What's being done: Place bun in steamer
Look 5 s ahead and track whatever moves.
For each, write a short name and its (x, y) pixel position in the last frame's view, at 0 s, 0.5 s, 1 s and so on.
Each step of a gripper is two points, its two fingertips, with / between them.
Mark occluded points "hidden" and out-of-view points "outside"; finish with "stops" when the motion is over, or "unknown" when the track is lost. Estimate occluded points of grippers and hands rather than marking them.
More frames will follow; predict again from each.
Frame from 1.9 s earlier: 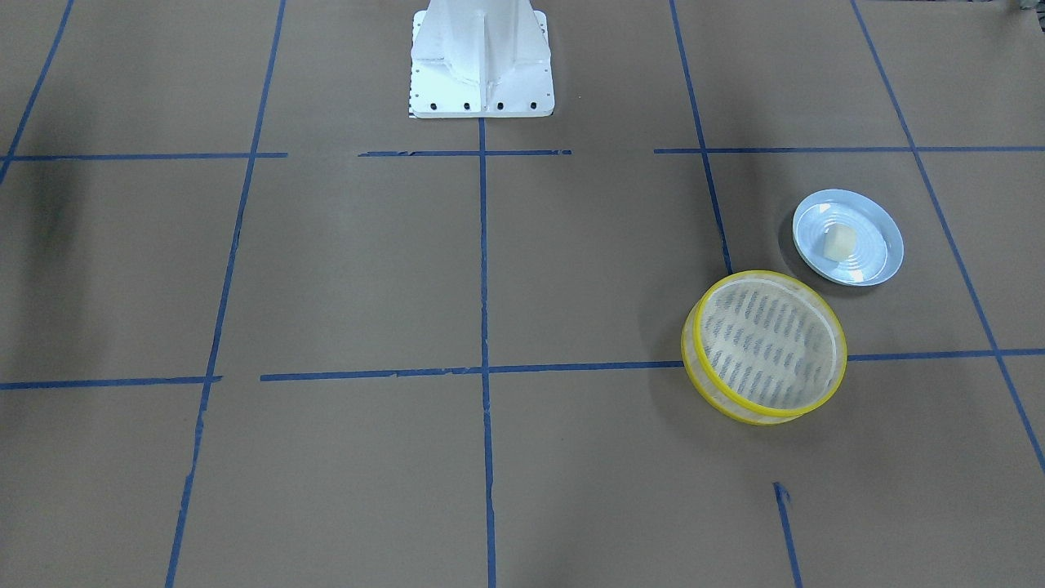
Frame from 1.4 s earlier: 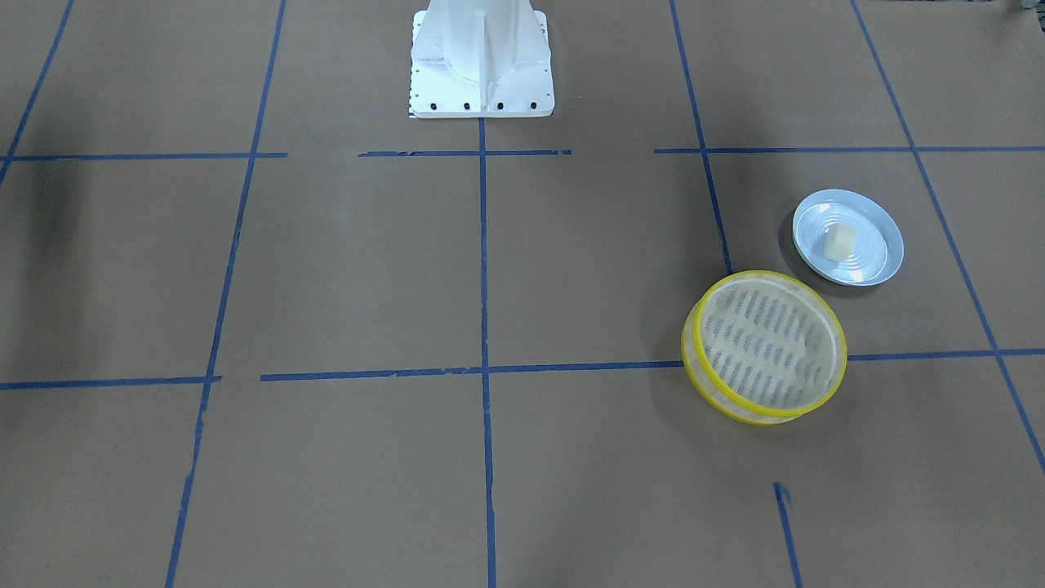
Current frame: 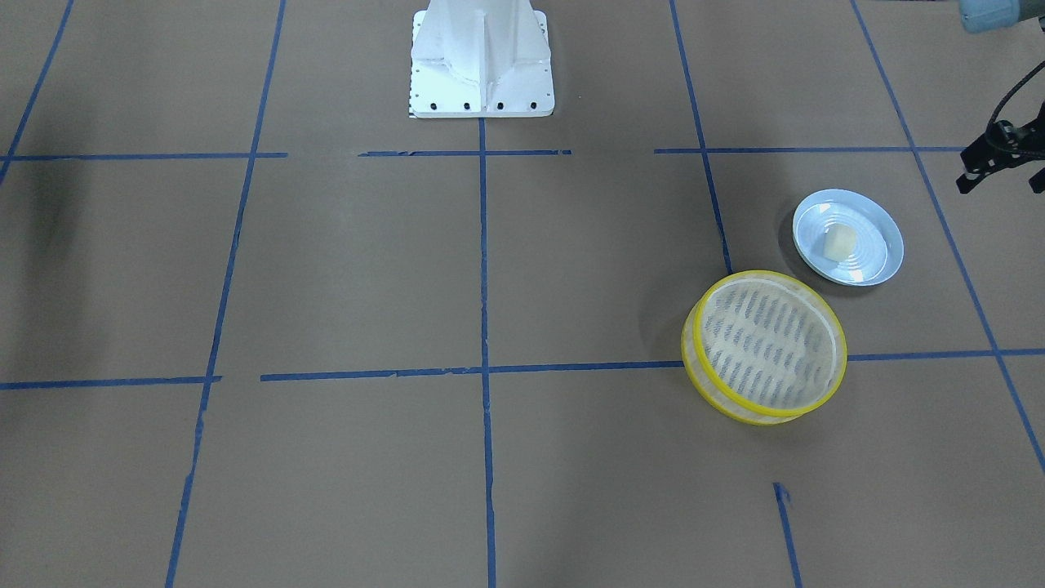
robot's left gripper: (983, 186)/(920, 186) (904, 209)/(852, 210) (886, 235)/(835, 237) (870, 238)/(820, 240) (865, 237)/(815, 238) (864, 239)/(818, 241) (851, 242)/(824, 243) (847, 243)/(828, 243) (845, 242)/(830, 243) (844, 237)/(829, 238) (865, 223)/(850, 224)

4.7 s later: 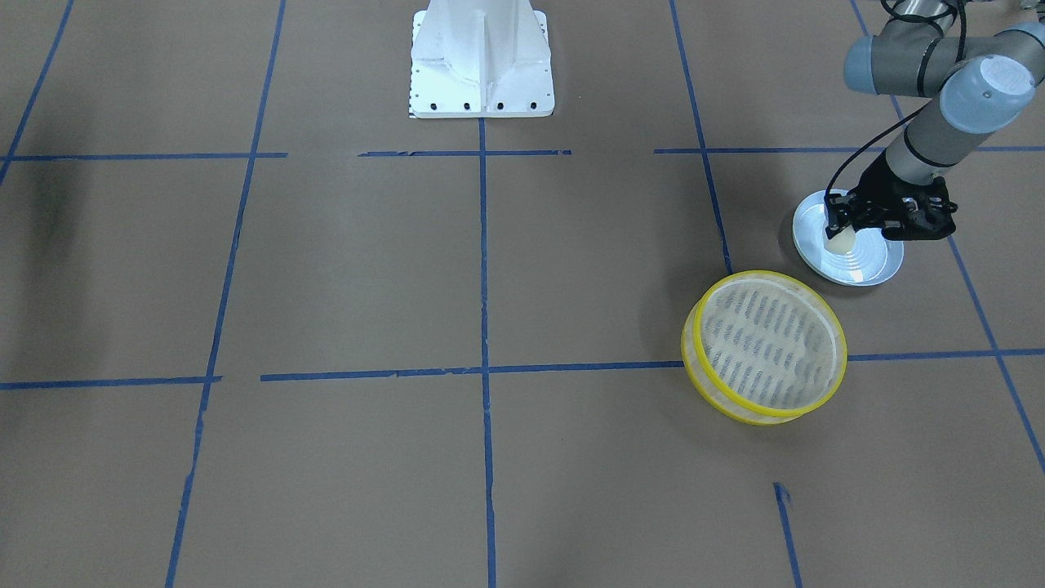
white bun: (843, 237) (850, 243) (858, 250) (852, 263) (813, 291) (774, 320) (764, 326) (759, 329) stops
robot's left gripper: (843, 231)/(829, 231) (898, 228)/(882, 230) (896, 241)/(877, 243) (817, 265)/(800, 267) (786, 305)/(769, 306) (772, 319)/(757, 320) (760, 324)/(745, 325) (783, 325)/(736, 330) (791, 293)/(729, 295) (879, 264)/(809, 271) outside/(985, 242)

